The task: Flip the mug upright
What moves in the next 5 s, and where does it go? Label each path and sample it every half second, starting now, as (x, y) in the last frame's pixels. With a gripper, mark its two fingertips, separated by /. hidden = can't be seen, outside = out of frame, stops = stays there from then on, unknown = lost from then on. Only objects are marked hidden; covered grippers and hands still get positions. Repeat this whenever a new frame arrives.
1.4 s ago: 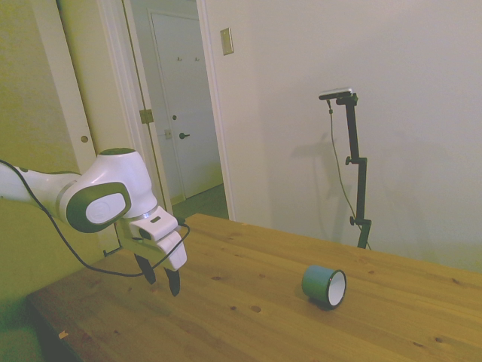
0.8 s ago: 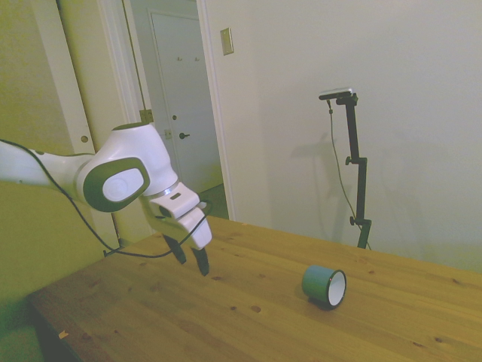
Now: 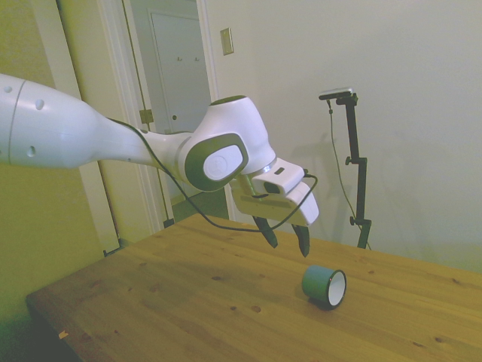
green enamel mug: (324, 287) (324, 287) (324, 287) (324, 287) (324, 287) (324, 286) (322, 286) (319, 284) (316, 283) (315, 281) (319, 276)
gripper: (305, 254)/(277, 245) (329, 258)/(297, 248) (357, 273)/(323, 256) (355, 279)/(322, 260) (347, 284)/(317, 262) (337, 285)/(311, 261) (326, 281)/(302, 258) (317, 278)/(295, 256) (314, 279)/(295, 260) (309, 274)/(300, 265) (305, 270)/(304, 269)

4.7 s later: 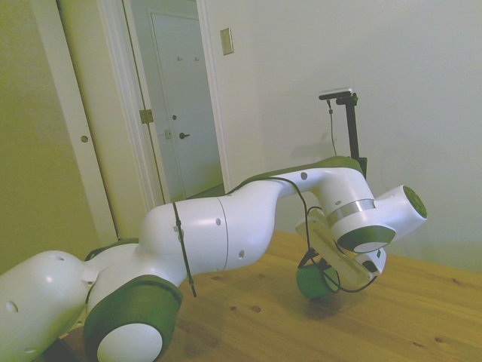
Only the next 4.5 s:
green enamel mug: (317, 281) (321, 273) (320, 258) (309, 255) (284, 266) (280, 262) (281, 274) (287, 285) stops
gripper: (307, 272)/(302, 267) (306, 265)/(306, 265) (312, 249)/(312, 249) (297, 249)/(297, 249) (268, 264)/(268, 264) (264, 260)/(264, 260) (270, 276)/(270, 276) (275, 285)/(275, 285) (275, 287)/(275, 287) (278, 285)/(272, 284)

